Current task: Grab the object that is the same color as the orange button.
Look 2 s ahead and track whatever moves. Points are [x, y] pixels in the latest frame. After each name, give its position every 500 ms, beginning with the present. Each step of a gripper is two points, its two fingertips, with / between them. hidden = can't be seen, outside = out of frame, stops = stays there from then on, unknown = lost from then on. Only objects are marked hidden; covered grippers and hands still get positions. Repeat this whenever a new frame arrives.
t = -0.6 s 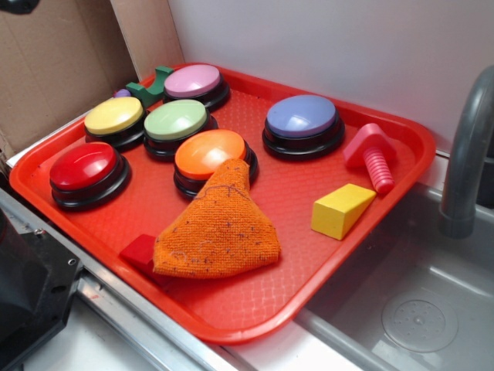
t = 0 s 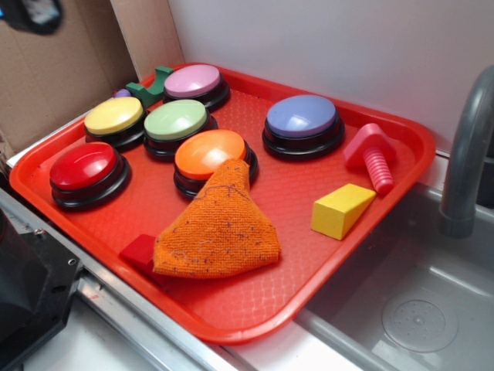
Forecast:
orange cloth: [218, 230] [218, 230] [218, 230] [213, 205] [207, 180]
robot's right gripper: [10, 25]/[52, 35] [132, 123]/[191, 129] [192, 202]/[254, 205] [215, 235]/[276, 241] [219, 191]/[249, 202]

